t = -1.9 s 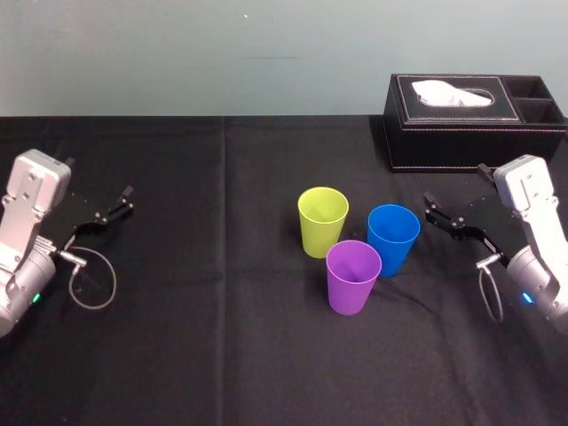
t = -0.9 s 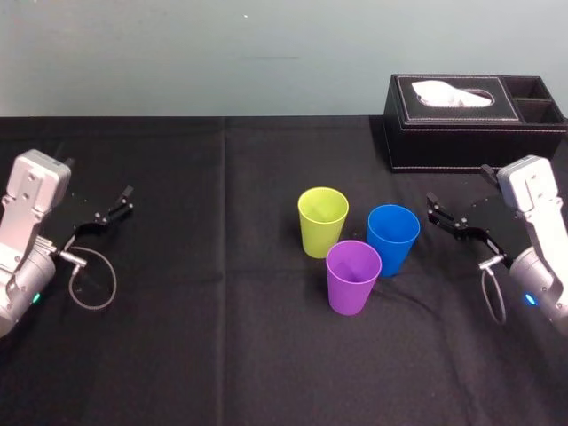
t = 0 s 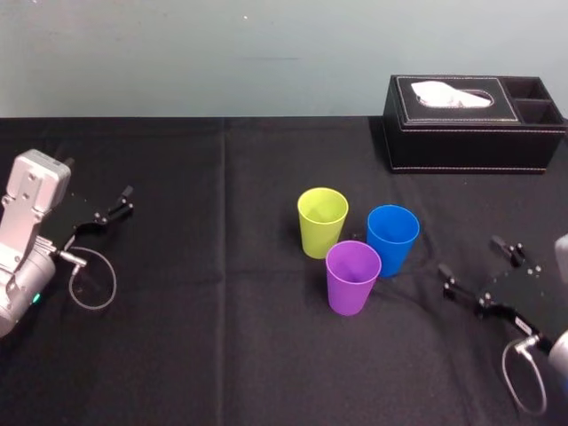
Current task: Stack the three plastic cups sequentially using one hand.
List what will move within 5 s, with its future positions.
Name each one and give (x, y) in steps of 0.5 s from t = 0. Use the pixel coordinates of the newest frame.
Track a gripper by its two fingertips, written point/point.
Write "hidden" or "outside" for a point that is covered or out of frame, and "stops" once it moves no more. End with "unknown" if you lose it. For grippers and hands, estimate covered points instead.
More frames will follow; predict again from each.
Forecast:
purple plastic cup: (352, 276) (352, 276) (352, 276) (352, 276) (352, 276) (352, 276) (350, 270) (344, 242) (338, 214) (329, 175) (321, 174)
robot's right gripper: (439, 268)/(487, 243) (383, 318)/(423, 280) (350, 304)/(390, 269) (334, 294)/(373, 262) (327, 283)/(368, 252) (324, 282)/(365, 251) (328, 278)/(359, 254) (326, 269)/(356, 245) (314, 221)/(345, 195) (311, 168)/(342, 145) (303, 173)/(334, 151)

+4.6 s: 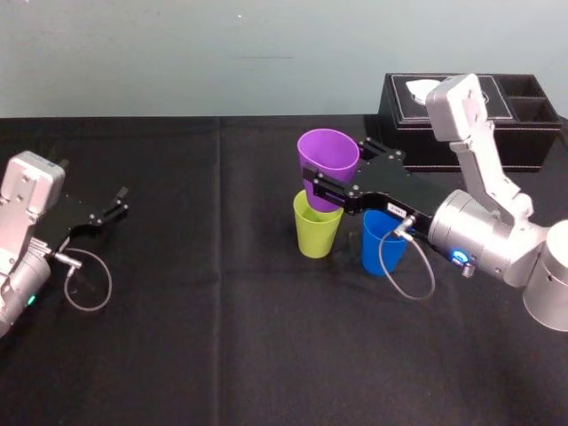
purple plastic cup: (327, 169) (319, 176) (318, 180) (317, 189) (318, 198) (319, 200) (322, 212) stops
robot's right gripper: (309, 167)/(340, 144) (302, 174)/(333, 152) (301, 178)/(331, 156) (298, 190)/(328, 170) (300, 197)/(329, 176) (300, 198)/(329, 177) (295, 203)/(335, 174) (311, 189)/(354, 158) (360, 231)/(406, 198) (396, 266)/(445, 238) (389, 283)/(436, 258)

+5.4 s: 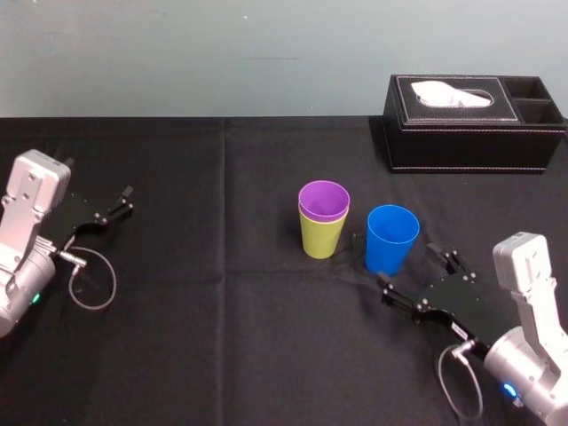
blue plastic cup: (390, 239) (390, 239) (390, 239) (390, 239) (389, 239) (389, 227) (386, 207) (364, 187) (342, 166) (333, 170) (328, 177)
robot's right gripper: (379, 273)/(425, 249) (376, 258)/(422, 236) (367, 244)/(412, 222) (360, 238)/(405, 215) (359, 237)/(402, 215) (364, 231)/(398, 214) (366, 199)/(399, 179) (341, 165)/(373, 143) (315, 157)/(346, 136) (306, 164)/(335, 145) (305, 176)/(334, 156)

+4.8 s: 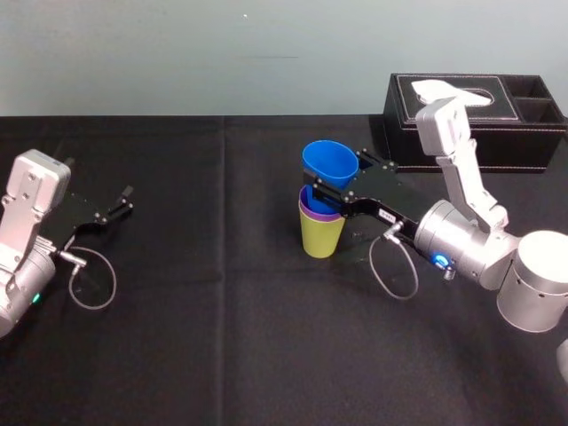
blue plastic cup: (328, 176) (328, 179) (323, 208) stops
robot's right gripper: (305, 173)/(335, 153) (305, 175)/(334, 156) (300, 180)/(341, 153) (343, 156)/(390, 134) (380, 169)/(431, 152) (378, 191)/(427, 176) (375, 199)/(423, 184) stops

